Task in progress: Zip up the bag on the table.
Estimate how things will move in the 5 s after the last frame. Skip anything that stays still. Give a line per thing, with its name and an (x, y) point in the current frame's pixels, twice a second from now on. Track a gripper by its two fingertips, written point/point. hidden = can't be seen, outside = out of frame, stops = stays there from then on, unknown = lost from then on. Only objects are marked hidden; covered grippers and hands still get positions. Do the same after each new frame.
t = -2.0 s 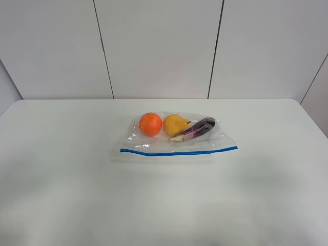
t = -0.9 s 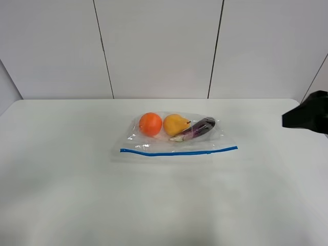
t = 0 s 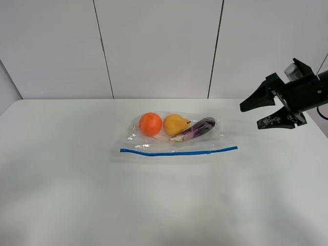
right gripper: (240, 108)/(258, 126) (241, 119)/(257, 136) (230, 133)/(241, 150) (226, 136)/(234, 153) (223, 138)/(229, 152) (218, 142)/(224, 156) (218, 147)/(222, 155) (219, 149)/(221, 153) stops

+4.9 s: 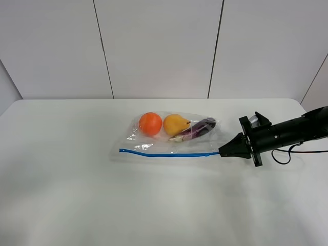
clear zip bag with blue zipper holding produce: (176, 135) (176, 135) (173, 131) (171, 126) (168, 122) stops
left gripper: outside outside outside outside outside outside (98, 74)/(77, 71) (116, 92)/(100, 72) (145, 115)/(135, 89) (178, 133)/(171, 106) (185, 136)/(178, 109)
right gripper: (219, 151)/(221, 155) (219, 150)/(221, 154) (214, 141)/(216, 145) (210, 132)/(211, 136) (205, 124)/(206, 127) stops

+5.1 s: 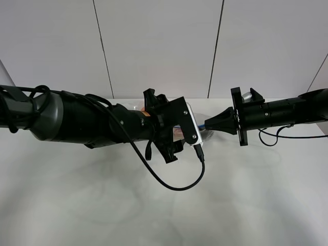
clear zip bag with blue zipper holding produce: (168, 122) (168, 122) (168, 122) (168, 122) (168, 122) (168, 122) (168, 122) (168, 122) (175, 119) stops
left gripper: (186, 136)/(178, 109) (196, 137)/(189, 107) (200, 134)/(194, 105) (200, 134)/(195, 109) (197, 132)/(195, 119) (196, 130)/(194, 122) (194, 128)/(194, 125) (193, 128)/(193, 126) (161, 112)/(161, 110) (139, 106)/(139, 104) (125, 104)/(125, 102)

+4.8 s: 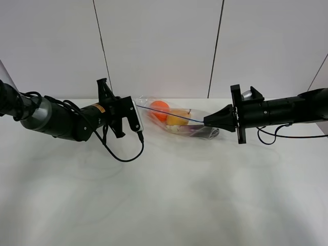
clear zip bag with blue zipper holding produce: (174, 119) (173, 119) (172, 119) (172, 119) (172, 119) (171, 120) (171, 120) (171, 120) (171, 120) (170, 121) (171, 127)
left gripper: (128, 104)/(128, 102) (121, 104)/(120, 101) (102, 107)/(94, 98) (98, 104)/(85, 97) (98, 104)/(83, 101) (83, 105)/(58, 105) (62, 97)/(30, 98) (23, 166)/(6, 166) outside outside outside
right gripper: (203, 120)/(204, 124) (204, 121)/(205, 124) (205, 122)/(206, 126) (205, 123)/(206, 127) (205, 123)/(206, 127) (205, 125)/(206, 128) (205, 126)/(206, 129) (205, 126)/(206, 129) (205, 126)/(206, 129) (206, 129)/(207, 135) (227, 124)/(237, 128)

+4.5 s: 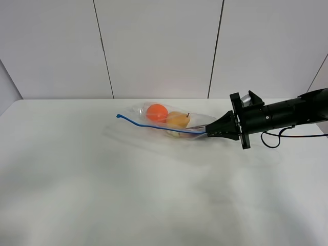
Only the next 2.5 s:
clear zip bag with blue zipper holding produce: (170, 121) (171, 127) (171, 133) (172, 136) stops
right gripper: (206, 130)/(208, 135) (228, 124)/(239, 128) (250, 119)/(270, 120) (269, 111)/(297, 112) (293, 149)/(319, 149) (313, 197)/(327, 202)

